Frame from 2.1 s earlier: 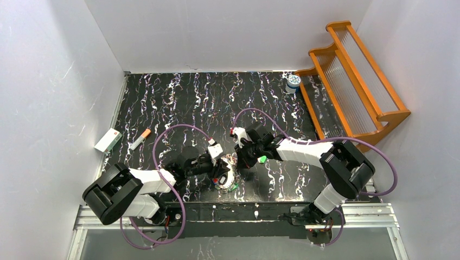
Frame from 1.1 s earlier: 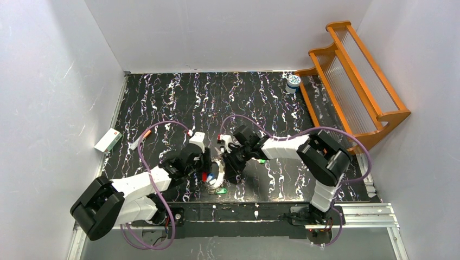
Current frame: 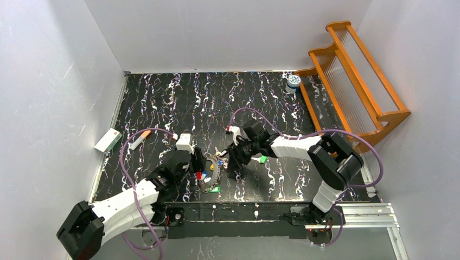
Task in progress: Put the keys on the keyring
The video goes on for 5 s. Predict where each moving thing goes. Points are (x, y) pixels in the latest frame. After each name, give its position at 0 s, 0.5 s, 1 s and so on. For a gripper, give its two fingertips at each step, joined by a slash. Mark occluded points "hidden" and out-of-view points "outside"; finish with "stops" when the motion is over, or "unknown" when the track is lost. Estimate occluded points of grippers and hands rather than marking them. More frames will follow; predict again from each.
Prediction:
robot's left gripper: (197, 158)/(206, 158) (201, 163)/(208, 163) (211, 159)/(216, 159) (207, 153)/(214, 154) (208, 159)/(214, 160) stops
robot's right gripper: (227, 170)/(231, 166) (227, 173)/(230, 169) (229, 172)/(233, 168) (232, 169)/(236, 165) (227, 175)/(229, 173) (224, 165)/(226, 164) (223, 176)/(228, 170) (225, 176)/(231, 168) (231, 178)/(238, 169) (227, 172)/(234, 164) (231, 166)/(234, 162)

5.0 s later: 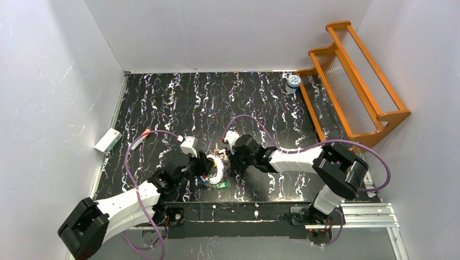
large metal keyring with tagged keys: (214, 170) (214, 170) (214, 170) (214, 170) (214, 170) (213, 169) (218, 163) (224, 159) stops
robot's right gripper: (231, 166)/(234, 162) (230, 172)/(234, 169) (229, 172)/(232, 171) (225, 172)/(228, 172) (225, 173)/(227, 172) (224, 174)/(224, 174) (232, 157)/(232, 157) (237, 164)/(245, 158) (240, 161)/(243, 159) (236, 163)/(238, 163) (236, 165)/(237, 164)

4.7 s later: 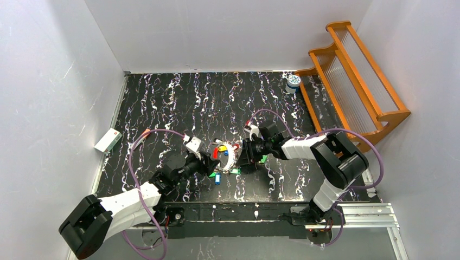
robot's right gripper: (236, 164)/(240, 163) (236, 165)/(236, 165) (231, 161)/(234, 159) (233, 164)/(236, 163) (229, 163)/(230, 162) (228, 159)/(232, 157) (235, 158)/(239, 158) (234, 159)/(234, 159) (234, 158)/(238, 156) (232, 157)/(233, 157) (232, 161)/(235, 160)

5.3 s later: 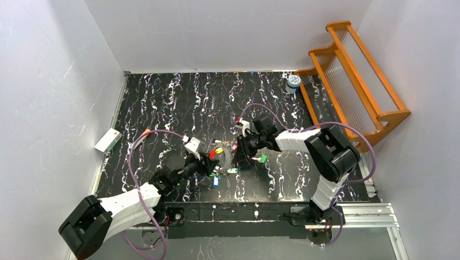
robot's left gripper: (212, 155)/(219, 159) (212, 155)/(219, 159) (212, 155)/(219, 159) (212, 155)/(219, 159) (212, 155)/(219, 159) (212, 155)/(219, 159) (211, 155)/(219, 159) (206, 154)/(219, 155) (213, 149)/(219, 150) (206, 142)/(217, 145) (196, 148)/(209, 149)
robot's right gripper: (233, 161)/(234, 160) (231, 161)/(233, 160) (233, 159)/(237, 157) (233, 163)/(235, 162) (234, 162)/(237, 161) (231, 163)/(232, 163) (230, 162)/(233, 160) (231, 156)/(236, 154) (228, 163)/(229, 163) (222, 170)/(226, 168) (227, 162)/(230, 160)

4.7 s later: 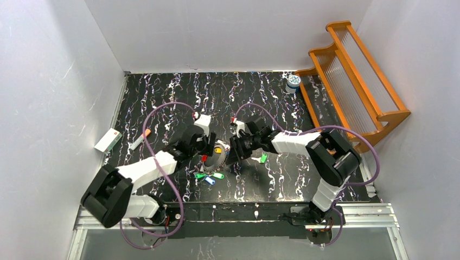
robot's left gripper: (201, 142)/(213, 145) (197, 152)/(208, 153) (201, 151)/(211, 152) (203, 154)/(213, 155) (203, 155)/(213, 155) (202, 156)/(212, 156) (202, 156)/(212, 156) (202, 156)/(212, 156) (202, 156)/(212, 156) (201, 155)/(211, 155) (207, 160)/(213, 161)
robot's right gripper: (226, 163)/(230, 161) (226, 162)/(228, 161) (221, 160)/(225, 159) (225, 159)/(230, 158) (217, 168)/(221, 165) (216, 170)/(219, 167) (219, 169)/(219, 169) (218, 170)/(220, 169) (217, 173)/(219, 171) (221, 173)/(221, 173) (221, 167)/(221, 167)

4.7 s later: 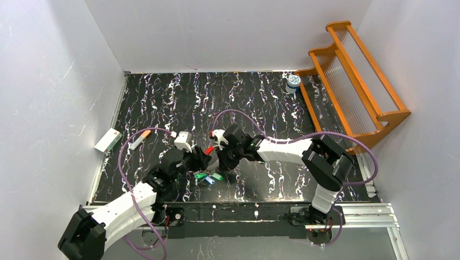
robot's left gripper: (201, 155)/(210, 156) (212, 164)/(217, 164) (215, 164)/(217, 163) (217, 168)/(218, 168) (219, 168)/(220, 168) (217, 165)/(218, 165) (210, 160)/(215, 160) (208, 160)/(215, 159) (204, 162)/(212, 161) (202, 166)/(209, 164) (196, 165)/(204, 163)
robot's right gripper: (220, 170)/(220, 170) (221, 169)/(221, 169) (225, 163)/(228, 162) (220, 162)/(223, 161) (222, 166)/(225, 166) (221, 160)/(226, 158) (223, 159)/(228, 156) (219, 171)/(223, 167) (224, 160)/(228, 157) (213, 167)/(217, 163) (214, 174)/(218, 169)

